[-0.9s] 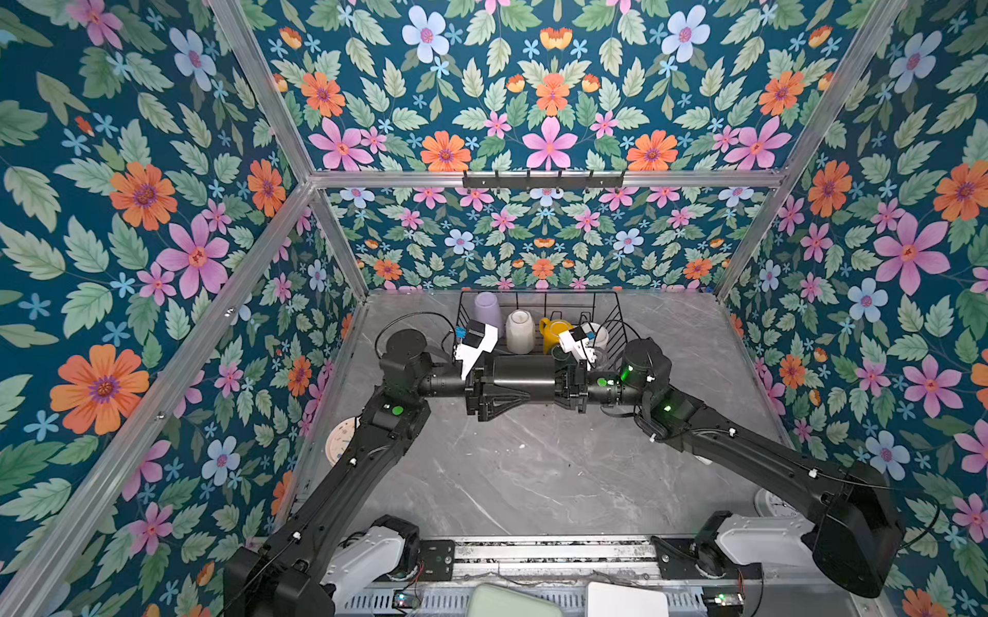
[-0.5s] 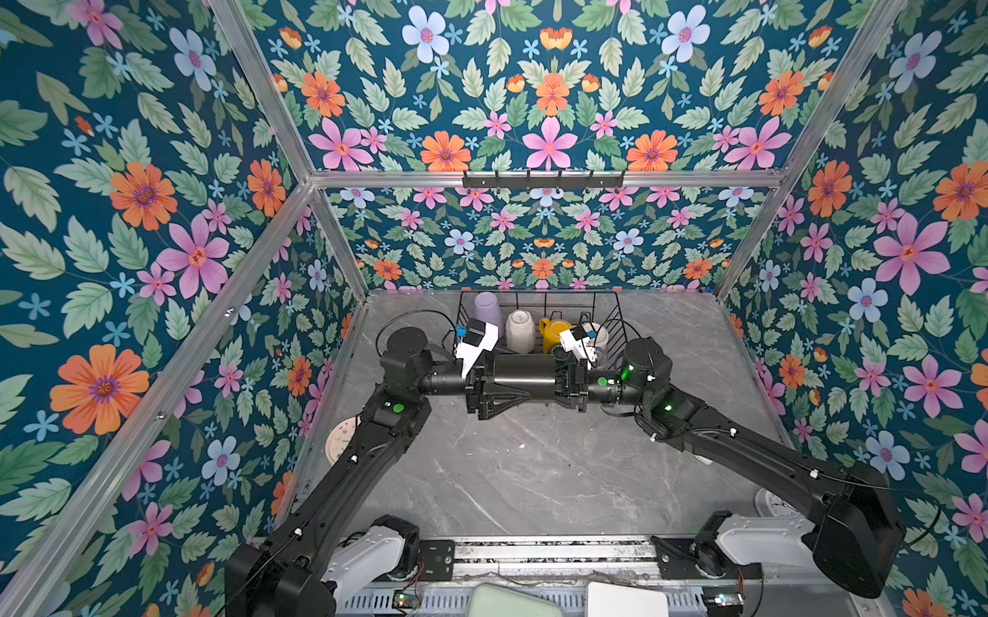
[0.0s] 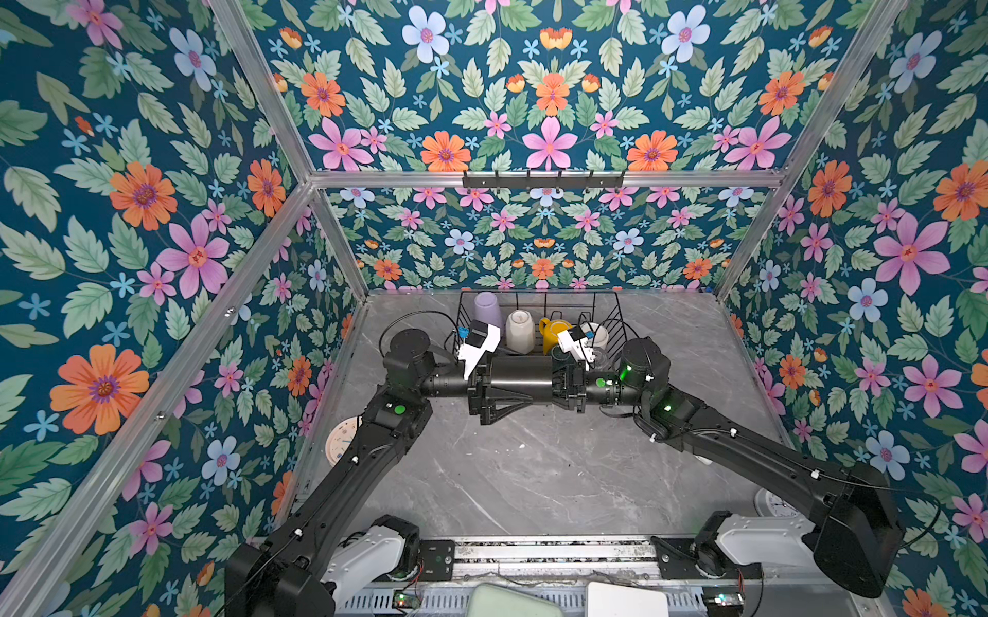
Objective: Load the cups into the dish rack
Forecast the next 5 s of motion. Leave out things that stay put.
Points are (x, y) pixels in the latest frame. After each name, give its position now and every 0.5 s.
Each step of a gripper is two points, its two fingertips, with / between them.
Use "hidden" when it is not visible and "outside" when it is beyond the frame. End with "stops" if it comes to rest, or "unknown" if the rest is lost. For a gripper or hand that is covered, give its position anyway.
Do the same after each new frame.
black mug: (522, 376) (520, 376) (521, 375) (520, 362) (514, 339) (512, 335) (513, 341) (517, 353) (515, 357) stops
robot's left gripper: (529, 358)/(532, 397) (530, 362)/(532, 397) (527, 359)/(532, 392) (524, 350)/(533, 380) (507, 328)/(529, 347) (497, 327)/(524, 338) (502, 338)/(530, 348) (505, 348)/(532, 360) (502, 357)/(529, 369) stops
robot's right gripper: (527, 385)/(527, 386) (527, 386)/(527, 388) (527, 382)/(527, 385) (534, 371)/(536, 379) (567, 375)/(576, 389) (605, 386)/(624, 399) (608, 393)/(629, 406) (608, 397)/(630, 410) stops

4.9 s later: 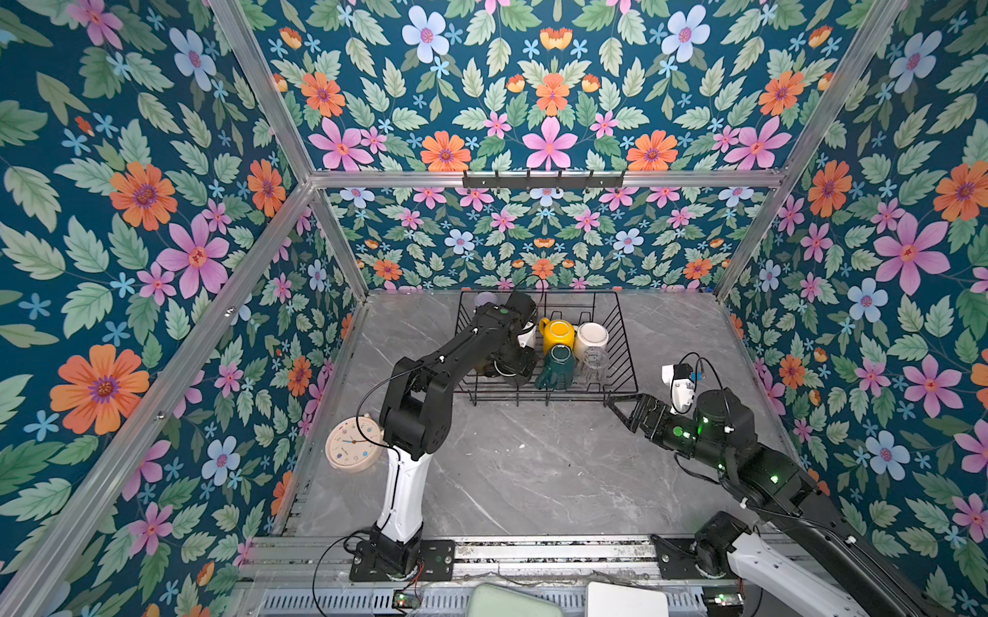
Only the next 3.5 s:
robot's left gripper: (503, 362)/(530, 375) (502, 359)/(532, 374) (502, 344)/(535, 359) (447, 335)/(488, 342) (386, 390)/(428, 381) (385, 384)/(425, 376) (379, 376)/(419, 368) (381, 376)/(420, 368)
robot's right gripper: (608, 401)/(629, 414) (609, 401)/(630, 414) (617, 394)/(640, 407) (654, 370)/(688, 385) (665, 389)/(705, 397) (656, 382)/(694, 385) stops

